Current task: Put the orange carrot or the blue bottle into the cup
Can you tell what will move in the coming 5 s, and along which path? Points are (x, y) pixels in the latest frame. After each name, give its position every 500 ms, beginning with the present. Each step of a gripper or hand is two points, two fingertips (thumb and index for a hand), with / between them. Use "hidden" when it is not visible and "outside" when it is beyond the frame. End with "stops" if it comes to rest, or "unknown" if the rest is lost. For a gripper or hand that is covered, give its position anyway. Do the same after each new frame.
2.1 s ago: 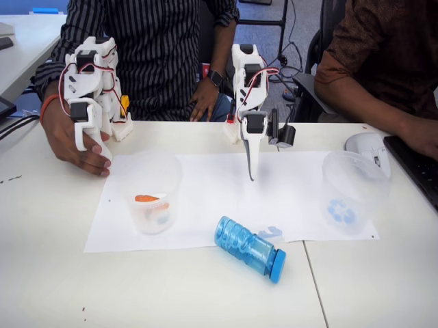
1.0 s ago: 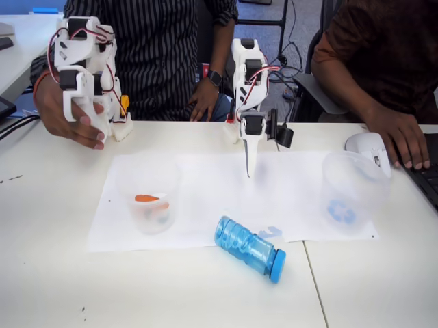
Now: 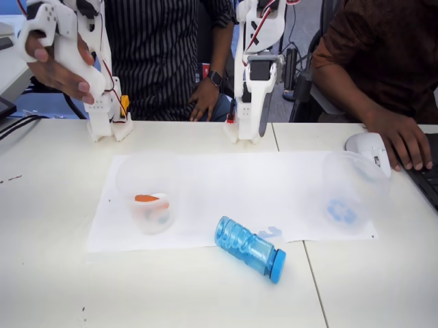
robot gripper: (255, 143)/(261, 137) (255, 152)/(261, 146) (250, 152)/(260, 147) (235, 169)/(251, 158) (229, 190)/(248, 174) (227, 212)/(247, 192) (221, 227)/(243, 204) (211, 231)/(234, 208) (215, 239)/(240, 210) (214, 239)/(238, 211) (214, 253)/(238, 221)
hand on the left: (91, 61)/(45, 57) (86, 68)/(35, 64) (80, 68)/(35, 67) (65, 86)/(18, 85) (57, 107)/(10, 111) (50, 128)/(4, 139) (45, 144)/(0, 159) (40, 152)/(0, 167) (49, 154)/(0, 171) (51, 159)/(1, 179) (54, 173)/(4, 195)
hand on the right: (422, 137)/(430, 167) (422, 137)/(430, 167) (422, 137)/(430, 167) (422, 137)/(430, 167) (424, 137)/(432, 165) (426, 137)/(434, 164) (424, 136)/(432, 162) (416, 135)/(422, 161) stops

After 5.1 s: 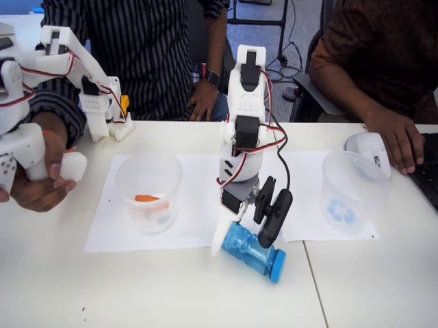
robot gripper: (214, 256)/(238, 223) (216, 259)/(240, 226) (213, 261)/(237, 227) (210, 263)/(235, 228) (210, 264)/(235, 228) (211, 265)/(236, 228) (216, 269)/(239, 229) (220, 263)/(239, 229) (224, 257)/(238, 230) stops
hand on the left: (55, 176)/(5, 198) (53, 180)/(4, 203) (48, 182)/(1, 203) (46, 182)/(0, 202) (49, 181)/(0, 203) (54, 181)/(1, 205) (54, 182)/(7, 207) (53, 181)/(12, 206) (52, 179)/(17, 205) (49, 171)/(16, 195) (43, 150)/(8, 169)
hand on the right: (416, 135)/(420, 162) (426, 139)/(433, 163) (432, 139)/(437, 159) (433, 141)/(437, 156) stops

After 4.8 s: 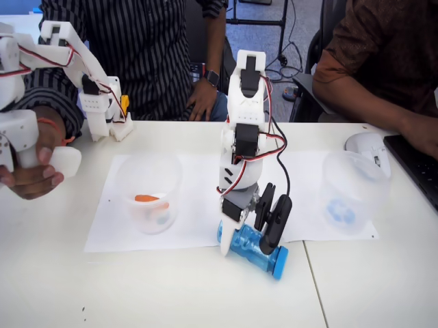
blue plastic bottle: (253, 247) (259, 237) (273, 215) (305, 176) (345, 142) (360, 136) (354, 132) (354, 131) (352, 134) (349, 137) (347, 140)
robot gripper: (224, 256)/(238, 230) (230, 243)/(243, 218) (242, 217)/(254, 193) (273, 180)/(278, 161) (319, 152)/(310, 136) (342, 148)/(327, 133) (337, 145)/(323, 131) (340, 145)/(324, 132) (339, 148)/(323, 134) (337, 151)/(321, 137) (335, 154)/(319, 140)
hand on the left: (45, 161)/(10, 182) (45, 120)/(8, 132) (51, 71)/(11, 70) (76, 36)/(42, 26) (110, 29)/(90, 17) (128, 42)/(117, 34) (132, 45)/(124, 38) (139, 49)/(134, 45) (140, 52)/(137, 52) (141, 55)/(140, 59) (142, 58)/(142, 66)
hand on the right: (433, 143)/(437, 157) (433, 143)/(437, 157) (433, 142)/(437, 158) (432, 142)/(437, 161) (432, 143)/(437, 175) (434, 145)/(437, 182) (433, 145)/(437, 183) (433, 141)/(437, 161) (434, 139)/(437, 155) (434, 138)/(437, 152) (435, 137)/(437, 149)

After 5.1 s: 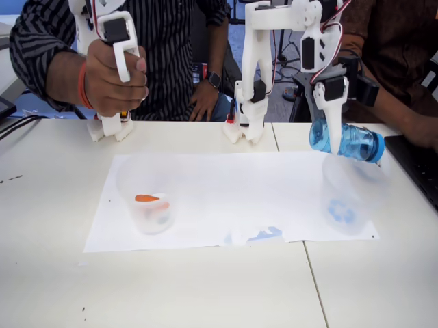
blue plastic bottle: (346, 141) (348, 142) (351, 144) (352, 148) (354, 155) (360, 168) (367, 182) (372, 188) stops
white computer mouse: (369, 154) (369, 154) (369, 154) (369, 154) (375, 151) (392, 143) (408, 135) (415, 147) (409, 163) stops
black laptop: (419, 164) (419, 164) (419, 164) (419, 164) (420, 162) (422, 158) (424, 154) (427, 149) stops
robot gripper: (335, 154)/(319, 140) (337, 156)/(320, 141) (339, 158)/(322, 144) (342, 163)/(325, 149) (342, 164)/(324, 151) (345, 164)/(324, 152) (347, 163)/(324, 152) (349, 163)/(324, 152) (347, 162)/(324, 152) (336, 140)/(321, 135) (308, 68)/(299, 77)
hand on the left: (142, 58)/(142, 67) (145, 65)/(145, 77) (149, 71)/(149, 85) (149, 73)/(148, 89) (146, 74)/(145, 91) (146, 74)/(145, 90) (146, 73)/(145, 89) (146, 72)/(144, 87) (144, 64)/(142, 76) (130, 38)/(127, 42) (96, 13)/(84, 5)
hand on the right: (435, 137)/(437, 148) (434, 106)/(437, 122) (433, 86)/(437, 107) (401, 112)/(417, 134) (359, 133)/(391, 141) (368, 139)/(396, 134) (377, 145)/(401, 127) (374, 154)/(407, 136) (370, 157)/(417, 156) (373, 159)/(424, 167) (373, 158)/(424, 167)

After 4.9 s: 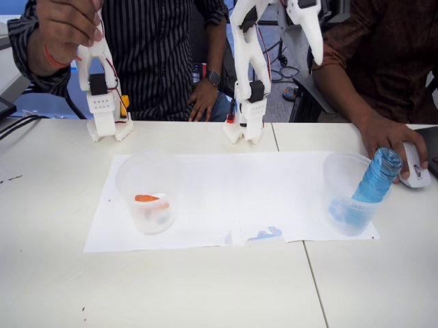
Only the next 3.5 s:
robot gripper: (320, 65)/(309, 73) (260, 80)/(257, 91) (257, 120)/(253, 128) (252, 156)/(249, 160) (250, 171)/(247, 174) (260, 177)/(255, 178) (252, 177)/(249, 178) (250, 177)/(248, 178)
hand on the left: (98, 5)/(87, 0) (87, 45)/(73, 25) (89, 88)/(77, 74) (93, 110)/(82, 100) (99, 128)/(90, 121) (106, 136)/(97, 133) (102, 139)/(91, 139) (105, 141)/(90, 142)
middle hand with wristwatch: (188, 103)/(189, 120) (186, 100)/(188, 119) (190, 97)/(192, 114) (189, 100)/(190, 119) (187, 100)/(185, 119) (174, 101)/(169, 115) (147, 101)/(150, 117) (93, 54)/(86, 69)

